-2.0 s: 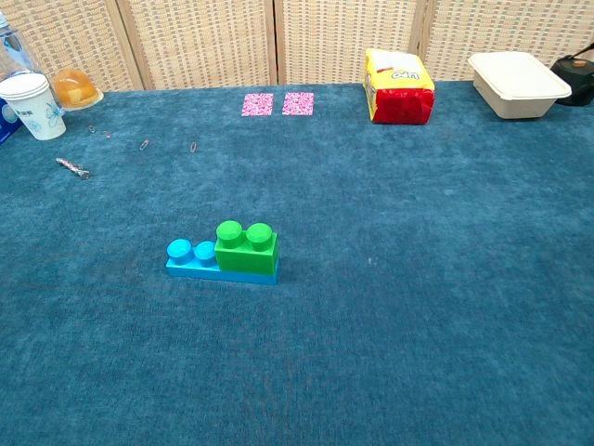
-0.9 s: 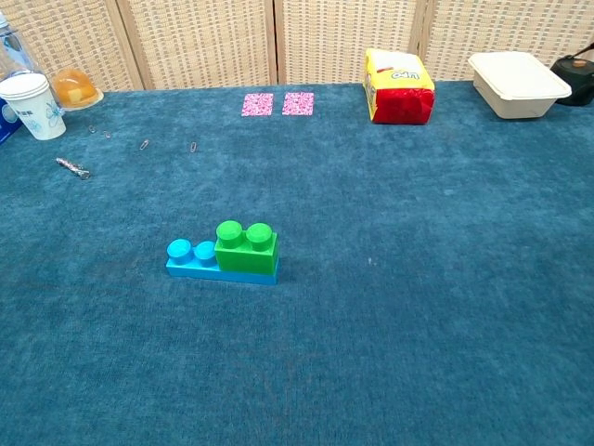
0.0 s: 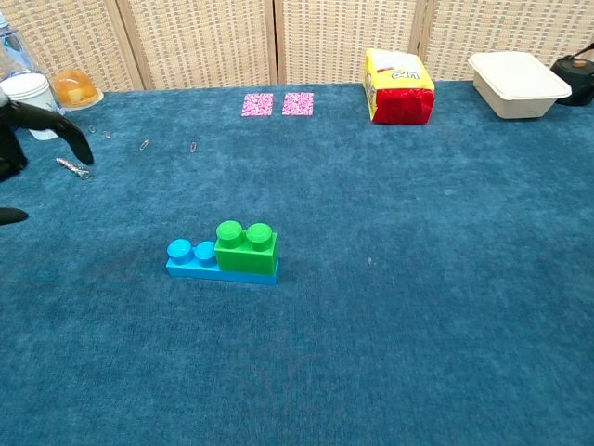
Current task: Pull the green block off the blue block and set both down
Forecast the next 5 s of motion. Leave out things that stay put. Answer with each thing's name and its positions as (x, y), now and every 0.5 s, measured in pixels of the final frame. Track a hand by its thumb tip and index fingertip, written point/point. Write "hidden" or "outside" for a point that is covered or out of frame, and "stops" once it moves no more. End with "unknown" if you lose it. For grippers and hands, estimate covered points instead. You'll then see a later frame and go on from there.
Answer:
long blue toy block: (223, 262) (223, 262) (223, 262) (223, 262) (223, 263) (224, 266) (238, 241) (261, 217) (258, 188) (268, 150) (302, 113)
green toy block: (246, 248) (246, 248) (246, 248) (246, 248) (246, 248) (248, 253) (270, 237) (296, 231) (279, 217) (286, 185) (325, 151)
left robot hand: (26, 216)/(89, 163) (90, 241)/(140, 196) (140, 257)/(178, 219) (168, 274)/(200, 239) (177, 277)/(197, 246) (182, 275)/(199, 245) (196, 244)/(212, 216) (224, 208)/(241, 180) (241, 176)/(259, 147) (259, 135)/(275, 104) (294, 91)/(305, 56)

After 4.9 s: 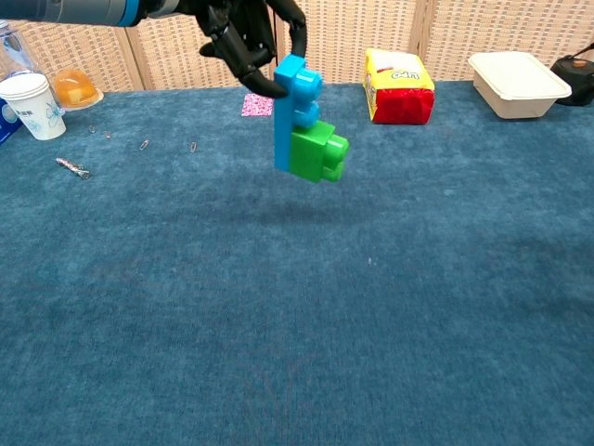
long blue toy block: (294, 114) (352, 104) (406, 122) (443, 133) (462, 134) (474, 137) (472, 136) (453, 129) (422, 113) (344, 125) (301, 162)
green toy block: (317, 151) (372, 145) (421, 162) (455, 174) (474, 174) (482, 176) (486, 173) (502, 172) (536, 181) (542, 225) (542, 239)
left robot hand: (285, 93)/(297, 59) (349, 75)/(354, 39) (414, 92)/(411, 60) (458, 104)/(450, 74) (480, 106)/(468, 77) (497, 108)/(481, 79) (487, 106)/(472, 81) (468, 99)/(455, 75) (431, 82)/(422, 58) (342, 98)/(340, 67) (297, 139)/(298, 108)
right robot hand: outside (581, 203)/(537, 140) (540, 205)/(507, 156) (502, 203)/(479, 162) (487, 195)/(482, 154) (473, 178)/(484, 145) (474, 175)/(489, 146) (491, 170)/(502, 144) (524, 180)/(532, 150) (551, 228)/(538, 195) (567, 218)/(541, 177)

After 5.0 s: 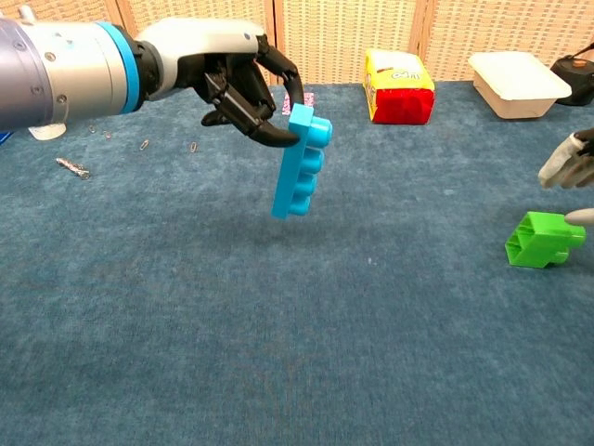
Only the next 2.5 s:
long blue toy block: (301, 162) (280, 202) (310, 215) (307, 203) stops
left robot hand: (297, 139)/(298, 108) (280, 189)/(287, 158) (261, 152)/(280, 112) (180, 128)/(201, 80) (44, 138)/(73, 81) outside
right robot hand: (567, 218)/(541, 177) (592, 201)/(567, 158) (592, 192)/(576, 144) (592, 186)/(586, 138) outside outside

